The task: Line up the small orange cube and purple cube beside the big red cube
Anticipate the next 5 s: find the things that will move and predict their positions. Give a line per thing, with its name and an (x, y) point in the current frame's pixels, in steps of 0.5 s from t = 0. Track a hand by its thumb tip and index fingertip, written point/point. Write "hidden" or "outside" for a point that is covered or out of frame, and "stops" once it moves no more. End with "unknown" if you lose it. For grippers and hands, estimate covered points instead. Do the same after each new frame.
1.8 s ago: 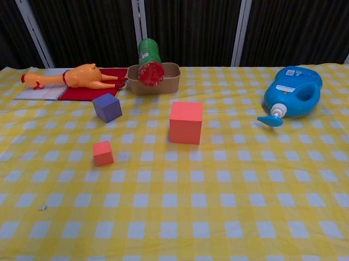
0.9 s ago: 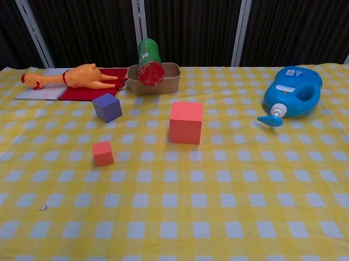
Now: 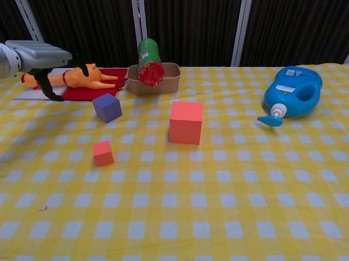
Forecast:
purple cube: (107, 108) (107, 108) (106, 107) (112, 109) (126, 115) (140, 119) (150, 121) (154, 122) (156, 125) stops
robot hand: (63, 99)/(87, 76) (88, 109)/(108, 91) (97, 112)/(114, 96) (105, 113)/(117, 97) (122, 119)/(130, 101) (138, 123)/(144, 105) (149, 125)/(153, 107) (154, 127)/(158, 109) (154, 130)/(159, 111) (146, 124)/(153, 106) (113, 128)/(124, 118)

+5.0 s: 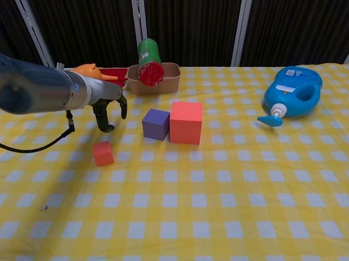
small orange cube: (103, 153) (103, 153) (103, 153) (103, 153) (103, 153) (103, 153) (103, 153) (103, 147) (111, 122) (129, 116) (140, 123)
robot hand: (113, 128)/(124, 118) (127, 135)/(138, 125) (139, 138)/(149, 126) (134, 135)/(145, 123) (104, 143)/(115, 125) (87, 152)/(97, 130) (94, 159)/(102, 140) (98, 152)/(104, 136) (106, 126)/(112, 111) (123, 119)/(131, 106) (134, 126)/(142, 113)

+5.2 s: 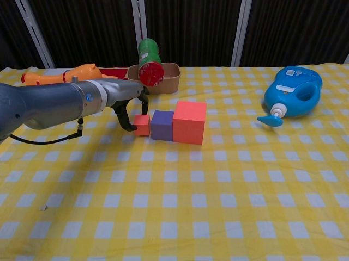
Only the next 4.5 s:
robot hand: (136, 128)/(145, 115) (133, 129)/(143, 112) (119, 123)/(132, 105) (109, 134)/(123, 119) (122, 138)/(134, 123) (123, 141)/(135, 127) (125, 142)/(137, 127) (115, 139)/(129, 124) (97, 127)/(111, 101) (40, 102)/(53, 47)

